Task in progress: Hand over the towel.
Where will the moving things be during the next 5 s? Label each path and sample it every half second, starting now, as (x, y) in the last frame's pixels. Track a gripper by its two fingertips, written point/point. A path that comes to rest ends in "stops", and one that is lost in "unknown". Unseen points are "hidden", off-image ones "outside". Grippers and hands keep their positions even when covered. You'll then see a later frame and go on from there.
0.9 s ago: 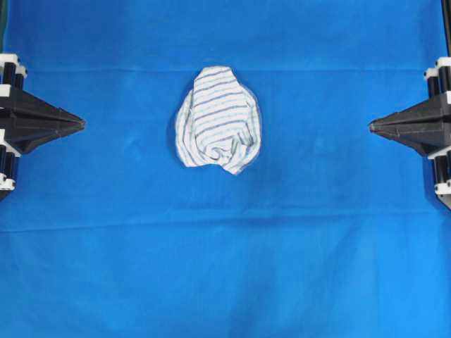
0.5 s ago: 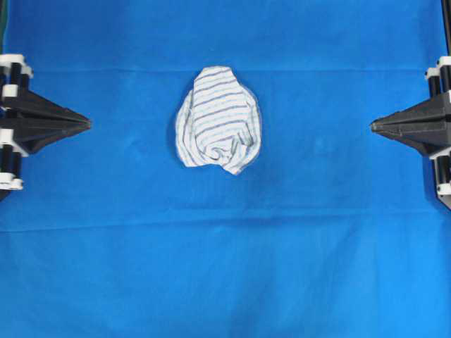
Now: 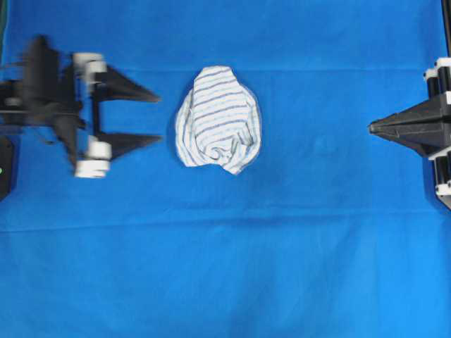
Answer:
blue-striped white towel: (218, 121) (218, 121) (222, 122) (224, 118) (215, 102) (202, 108) (207, 114) (206, 115) (207, 118) (215, 122) (260, 122)
robot's left gripper: (159, 95)/(161, 139) (212, 123)/(216, 169) (207, 135)/(209, 165) (215, 128)/(215, 135) (178, 98)/(178, 107) (168, 99)/(168, 108) (176, 103)/(176, 112) (189, 109)/(189, 118) (192, 112)/(191, 122) (192, 102)/(192, 126) (166, 76)/(163, 148)
robot's right gripper: (367, 147)/(365, 130) (366, 148)/(364, 131) (364, 149)/(361, 132) (364, 148)/(362, 131) (368, 144)/(366, 127) (353, 146)/(352, 129) (282, 175)/(277, 112) (188, 165)/(190, 105) (179, 147)/(181, 111) (183, 140)/(184, 120) (252, 139)/(252, 118)

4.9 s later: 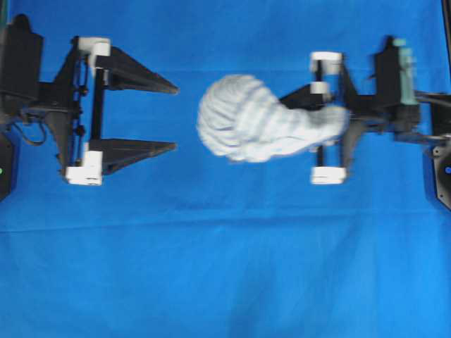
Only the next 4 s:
blue-striped white towel: (261, 121) (252, 126) (244, 130) (233, 142) (228, 148) stops
robot's left gripper: (171, 76)/(169, 148) (145, 80)/(142, 150) (145, 79)/(142, 149) (145, 79)/(142, 149) (146, 80)/(142, 150) (146, 79)/(142, 149) (146, 79)/(143, 149) (145, 80)/(141, 149) (69, 81)/(62, 150)
robot's right gripper: (243, 139)/(243, 118) (290, 140)/(289, 119) (245, 140)/(247, 123) (229, 159)/(231, 145) (229, 161)/(231, 147) (230, 164)/(235, 116) (279, 148)/(281, 87) (295, 149)/(295, 86) (386, 151)/(383, 87)

